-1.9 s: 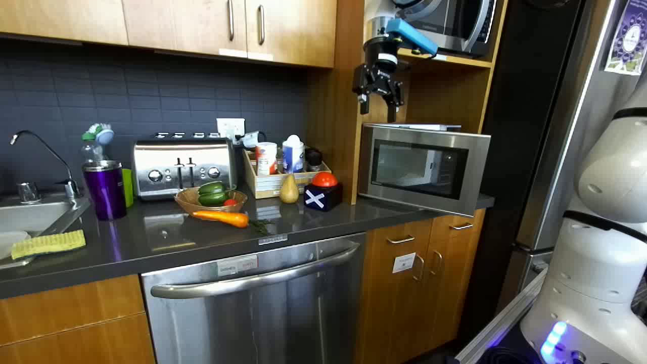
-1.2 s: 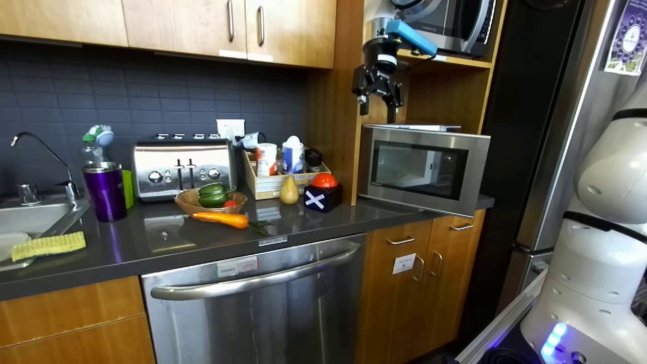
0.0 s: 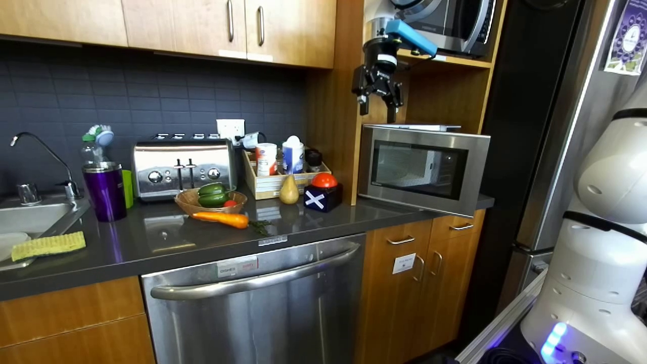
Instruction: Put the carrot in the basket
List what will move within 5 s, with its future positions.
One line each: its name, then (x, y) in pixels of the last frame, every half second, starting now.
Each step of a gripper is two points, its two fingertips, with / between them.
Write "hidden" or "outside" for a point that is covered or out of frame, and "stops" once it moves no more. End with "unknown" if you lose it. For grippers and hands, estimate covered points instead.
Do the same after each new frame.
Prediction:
gripper: (390, 122)/(365, 115) (390, 122)/(365, 115) (390, 122)/(365, 115) (386, 124)/(362, 117) (373, 128)/(349, 121) (349, 138)/(326, 133) (319, 139)/(300, 133) (292, 142)/(272, 139) (270, 146)/(247, 146) (259, 170)/(235, 175) (252, 183)/(229, 190)

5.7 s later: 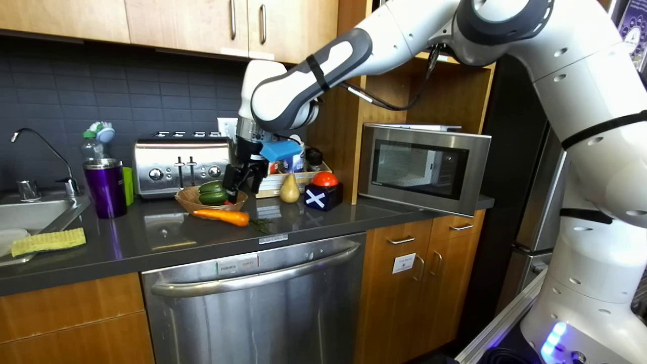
orange carrot: (226, 218) (226, 218) (226, 218) (225, 218) (220, 214) (212, 200) (208, 189) (215, 180) (217, 180) (222, 188) (231, 198)
gripper: (254, 192)/(234, 201) (261, 205)/(242, 216) (253, 208)/(234, 219) (244, 217)/(231, 225) (239, 216)/(229, 221) (232, 202)/(222, 207) (227, 193)/(217, 198) (234, 181)/(225, 185) (236, 180)/(228, 185) (238, 179)/(228, 185) (237, 164)/(219, 172)

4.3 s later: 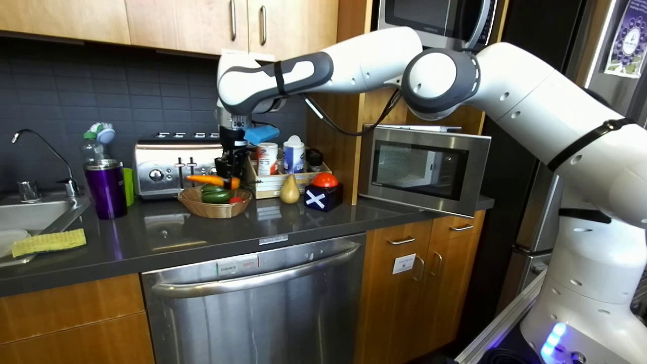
orange carrot: (217, 181) (228, 195) stops
gripper: (237, 182)/(229, 187) (238, 171)/(223, 179) (238, 162)/(219, 168) (246, 153)/(220, 158) (260, 145)/(230, 147) (266, 141)/(232, 137) (277, 138)/(240, 134) (301, 145)/(262, 141) (358, 151)/(322, 147) (388, 142)/(355, 139) (412, 137)/(383, 138)

